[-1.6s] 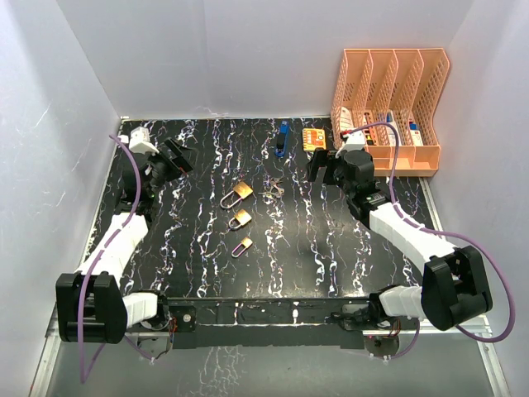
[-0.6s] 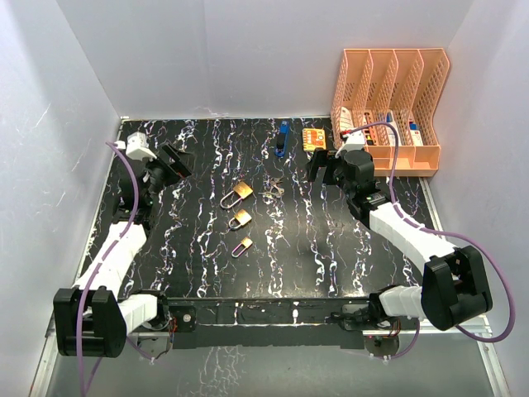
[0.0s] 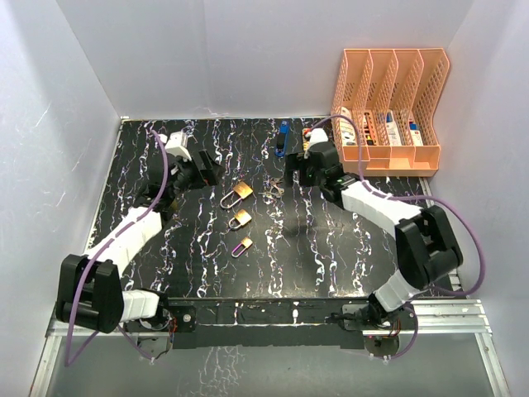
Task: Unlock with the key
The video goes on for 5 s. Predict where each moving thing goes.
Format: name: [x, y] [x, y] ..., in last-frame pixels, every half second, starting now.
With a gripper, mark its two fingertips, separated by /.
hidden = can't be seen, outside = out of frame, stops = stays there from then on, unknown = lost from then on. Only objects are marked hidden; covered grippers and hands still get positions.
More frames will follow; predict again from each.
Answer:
small silver keys on ring: [275, 183] hidden hidden [275, 183] [275, 183] [275, 183] [275, 183] [271, 181] [265, 170] stops
robot's left gripper: [200, 171]/[224, 168] [204, 174]/[228, 172] [205, 177]/[229, 175] [205, 178]/[229, 175] [206, 181]/[229, 178] [206, 181]/[229, 179] [205, 181]/[229, 179] [211, 178]/[234, 177] [228, 177]/[249, 181] [237, 176]/[255, 184] [248, 176]/[261, 188]
robot's right gripper: [286, 175]/[311, 172] [274, 179]/[291, 176] [275, 187]/[288, 184] [270, 179]/[281, 177] [268, 180]/[275, 179] [268, 182]/[274, 180] [271, 180]/[272, 180] [274, 174]/[275, 174] [266, 164]/[268, 164] stops

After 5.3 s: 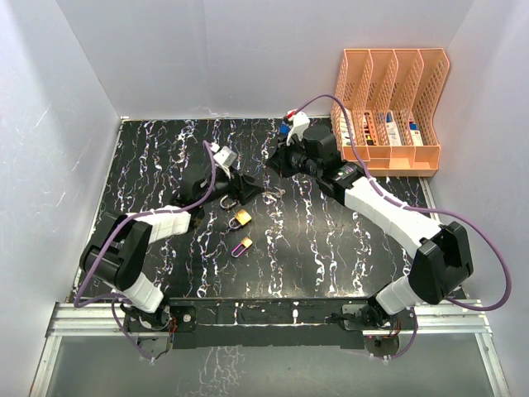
robot's left gripper: [256, 180]/[265, 188] [263, 178]/[272, 184] [260, 171]/[267, 175] [268, 175]/[274, 180] [269, 175]/[270, 176] [267, 177]/[269, 179] [265, 177]/[269, 180] [266, 177]/[271, 180] [269, 175]/[272, 177] [270, 176]/[271, 176] [267, 180]/[269, 180]

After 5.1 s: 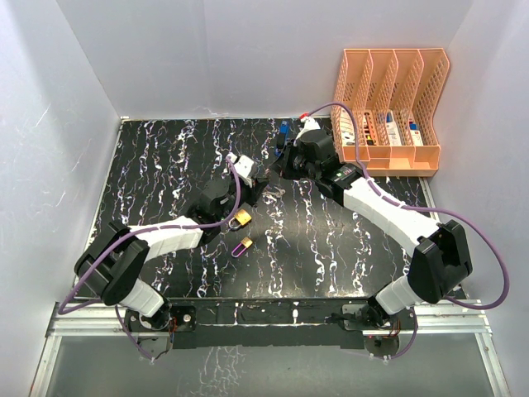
small silver keys on ring: [268, 173] [269, 173] [271, 172] [270, 176] [274, 181] [277, 184] [278, 184] [279, 184] [281, 186] [285, 189] [286, 187]
robot's left gripper: [268, 180]/[269, 181] [270, 179]/[271, 180] [268, 175]/[269, 176] [269, 179]/[270, 180] [274, 186]/[274, 187] [277, 186]/[277, 186] [278, 187]/[278, 188] [278, 187]/[278, 187] [268, 179]/[272, 185] [233, 169]/[254, 180] [228, 184]/[251, 194]
robot's right gripper: [272, 166]/[273, 166] [273, 165]/[275, 166] [288, 164]/[294, 164] [290, 166]/[301, 163] [280, 171]/[288, 166] [277, 174]/[283, 170] [277, 175]/[280, 172] [278, 174]/[279, 174] [281, 174]/[282, 173] [289, 180]/[290, 180] [289, 176]/[290, 176]

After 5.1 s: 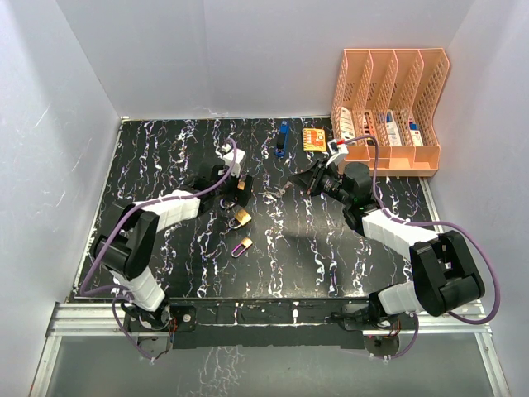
large brass padlock: [237, 194] [237, 194] [237, 194] [237, 194] [240, 192] [244, 188] [249, 185] [258, 185] [261, 183] [263, 185] [264, 186]
robot's left gripper: [228, 184]/[251, 195] [231, 189]/[252, 200] [230, 190]/[252, 202] [230, 190]/[250, 201] [233, 189]/[250, 198] [236, 189]/[249, 196] [246, 176]/[258, 184] [256, 183]/[266, 195] [262, 176]/[272, 190] [264, 179]/[273, 194] [266, 180]/[274, 196]

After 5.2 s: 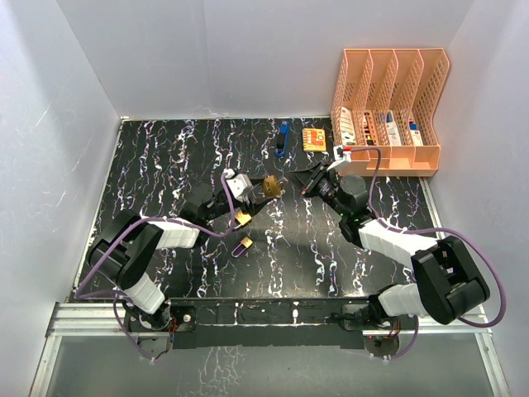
large brass padlock: [264, 186] [265, 187] [265, 186] [266, 182] [267, 177] [265, 179] [267, 183] [269, 184] [269, 185] [269, 185] [254, 176]
small silver keys on ring: [283, 179] [283, 180] [283, 180] [282, 175] [281, 169] [278, 171] [277, 175] [278, 176] [280, 178] [281, 179] [264, 169]
robot's left gripper: [266, 181]/[274, 196] [266, 180]/[275, 196] [266, 180]/[276, 195] [269, 171]/[279, 186] [269, 168]/[278, 183] [261, 171]/[273, 184] [260, 174]/[272, 186] [260, 176]/[273, 189] [261, 177]/[274, 189] [262, 177]/[276, 187] [246, 171]/[261, 178]
robot's right gripper: [286, 172]/[287, 173] [286, 174]/[287, 174] [285, 174]/[286, 174] [283, 167]/[284, 167] [280, 164]/[281, 164] [274, 166]/[274, 167] [273, 170]/[273, 170] [272, 174]/[272, 174] [272, 174]/[273, 176] [274, 169]/[279, 174] [285, 171]/[291, 177]

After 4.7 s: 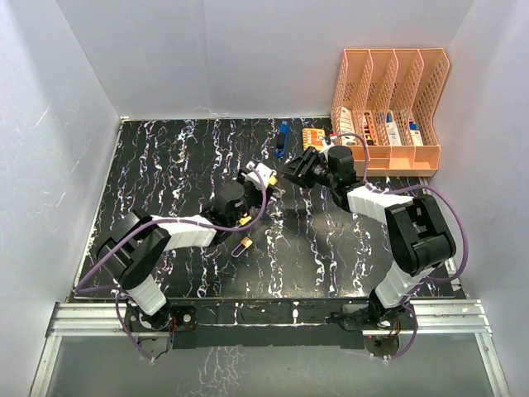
large brass padlock: [264, 181] [247, 172] [249, 171] [245, 163] [245, 157] [244, 156] [245, 156] [233, 158] hidden hidden hidden
small silver keys on ring: [277, 175] [256, 165] [257, 165] [253, 154] [252, 148] [251, 147] [251, 146] [239, 149] hidden hidden hidden
robot's left gripper: [257, 175]/[271, 184] [241, 170]/[257, 175] [241, 170]/[256, 172] [234, 166]/[249, 166] [237, 158]/[252, 157] [239, 157]/[253, 155] [239, 156]/[253, 155] [226, 158]/[240, 157] [212, 158]/[227, 159] [214, 164]/[230, 165] [233, 173]/[247, 174]
robot's right gripper: [279, 169]/[285, 174] [285, 173]/[293, 180] [269, 186]/[282, 192] [258, 182]/[271, 187] [248, 181]/[262, 186] [242, 179]/[256, 185] [240, 180]/[253, 186] [258, 182]/[271, 188] [269, 167]/[283, 172] [272, 166]/[286, 170] [274, 169]/[288, 174]

